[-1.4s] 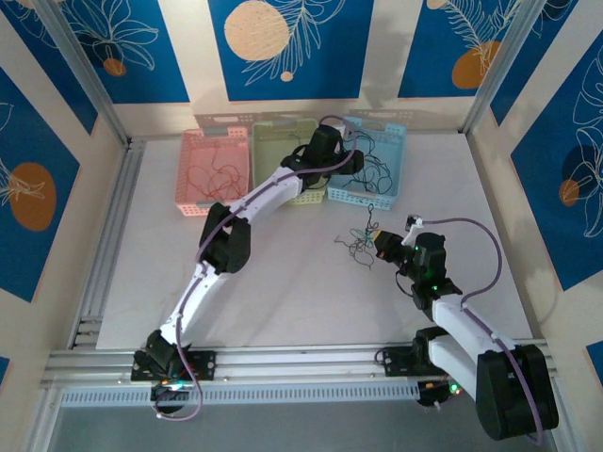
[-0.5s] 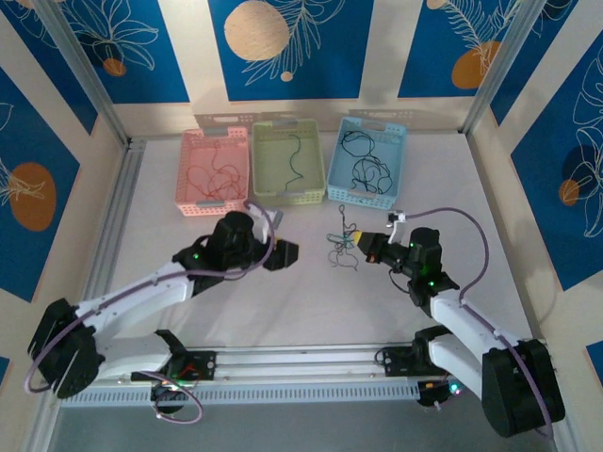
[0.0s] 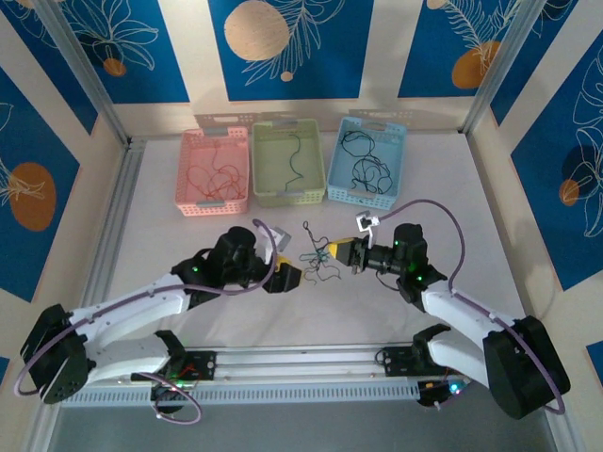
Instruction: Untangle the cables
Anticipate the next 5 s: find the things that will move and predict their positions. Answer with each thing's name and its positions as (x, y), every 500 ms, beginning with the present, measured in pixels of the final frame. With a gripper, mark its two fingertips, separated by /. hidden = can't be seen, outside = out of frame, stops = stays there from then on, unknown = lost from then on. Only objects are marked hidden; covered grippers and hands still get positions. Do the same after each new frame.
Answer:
short black cable: (316, 239) (314, 240) (312, 240) (311, 241) (310, 241) (309, 241) (315, 236) (341, 221) (358, 218) (366, 190) (370, 153)
green cable: (316, 257) (314, 257) (313, 257) (312, 257) (311, 258) (310, 258) (303, 251) (284, 238) (266, 241) (260, 243) (259, 245)
long thin dark cable: (319, 267) (318, 268) (317, 269) (316, 269) (315, 269) (314, 269) (305, 259) (270, 261) (255, 259) stops
robot's left gripper: (291, 264)/(304, 274) (297, 265)/(310, 275) (298, 258)/(309, 265) (300, 260)/(305, 264) (295, 259)/(304, 266) (300, 261)/(302, 262) (288, 256)/(289, 256) (257, 253)/(257, 253) (235, 255)/(236, 255) stops
robot's right gripper: (330, 245)/(330, 245) (327, 246)/(327, 246) (326, 246)/(327, 246) (326, 246)/(326, 246) (325, 246)/(325, 246) (324, 247)/(324, 247) (328, 242)/(328, 242) (353, 230)/(354, 230) (375, 228)/(375, 228) (381, 211)/(381, 212) (381, 148)/(381, 148)

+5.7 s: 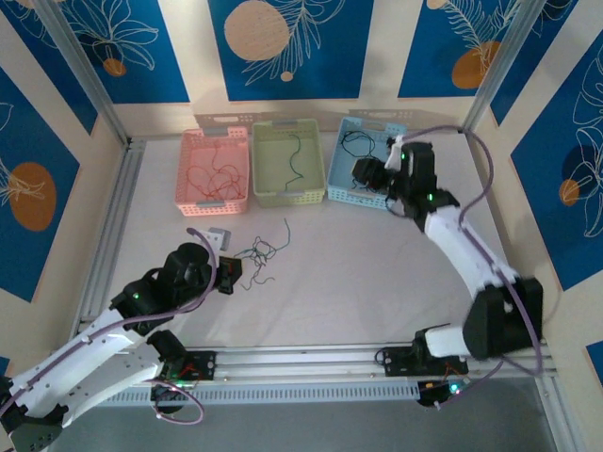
green cable: (265, 246) (274, 246) (283, 236) (278, 231) (271, 226) (257, 225) (241, 224) (269, 185) (290, 163) (271, 173) (269, 173)
long thin dark cable: (258, 262) (266, 261) (275, 254) (277, 247) (279, 241) (312, 255) (357, 278) (369, 283) (369, 283) (369, 283) (363, 281)
robot's left gripper: (240, 260)/(241, 260) (248, 260)/(248, 260) (257, 253)/(258, 253) (259, 251)/(260, 251) (256, 250)/(257, 250) (197, 240)/(198, 240) (203, 243)/(203, 243) (254, 204)/(255, 205) (277, 172)/(279, 172) (264, 173)/(284, 173) (238, 223)/(257, 225)
robot's right gripper: (355, 166)/(365, 170) (311, 271)/(321, 259) (291, 280)/(301, 266) (287, 275)/(295, 266) (292, 265)/(293, 264) (395, 234)/(395, 234) (392, 244)/(392, 244) (391, 244)/(391, 244) (392, 244)/(392, 244) (391, 244)/(391, 244) (377, 244)/(377, 244)

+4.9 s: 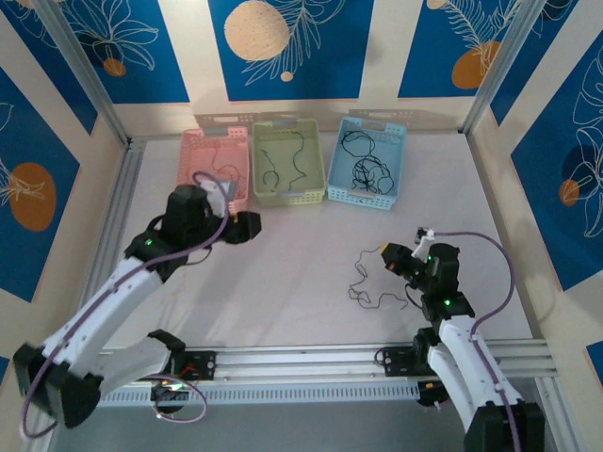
long thin dark cable: (367, 283) (337, 268) (307, 253) (306, 254) (305, 255) (307, 256) (307, 256) (313, 256) (319, 247) (319, 218) (334, 189)
robot's left gripper: (243, 216)/(261, 218) (205, 249)/(226, 254) (199, 252)/(222, 258) stops
robot's right gripper: (383, 245)/(383, 245) (320, 201)/(320, 201) (331, 230)/(332, 230) (321, 251)/(321, 251) (308, 253)/(311, 253) (296, 251)/(314, 247) (289, 254)/(307, 250) (299, 254)/(302, 253) (307, 238)/(307, 238) (306, 215)/(307, 215) (292, 187)/(292, 187)

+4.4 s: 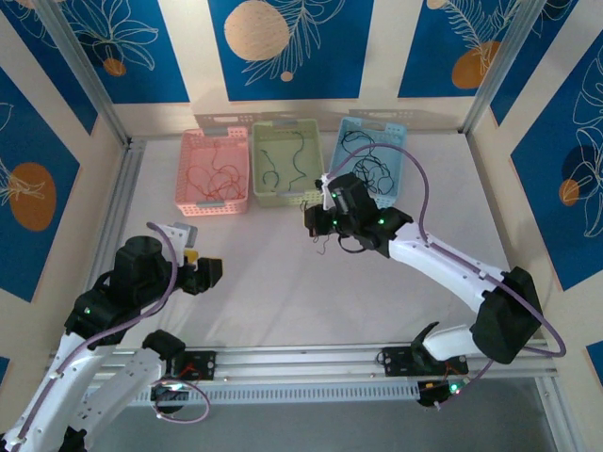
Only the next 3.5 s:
long thin dark cable: (316, 224) (331, 195) (346, 166) (356, 154) (357, 161) stops
robot's left gripper: (199, 254)/(222, 260) (198, 254)/(221, 260) (198, 254)/(220, 260) (197, 253)/(221, 260) (188, 251)/(221, 258) (171, 235)/(208, 234) (175, 234)/(212, 234) (178, 226)/(212, 228)
robot's right gripper: (306, 217)/(307, 217) (295, 197)/(295, 197) (339, 130)/(339, 130) (346, 134)/(362, 140) (362, 184)/(380, 186) (377, 229)/(400, 230) (398, 221)/(420, 226) (397, 216)/(414, 219)

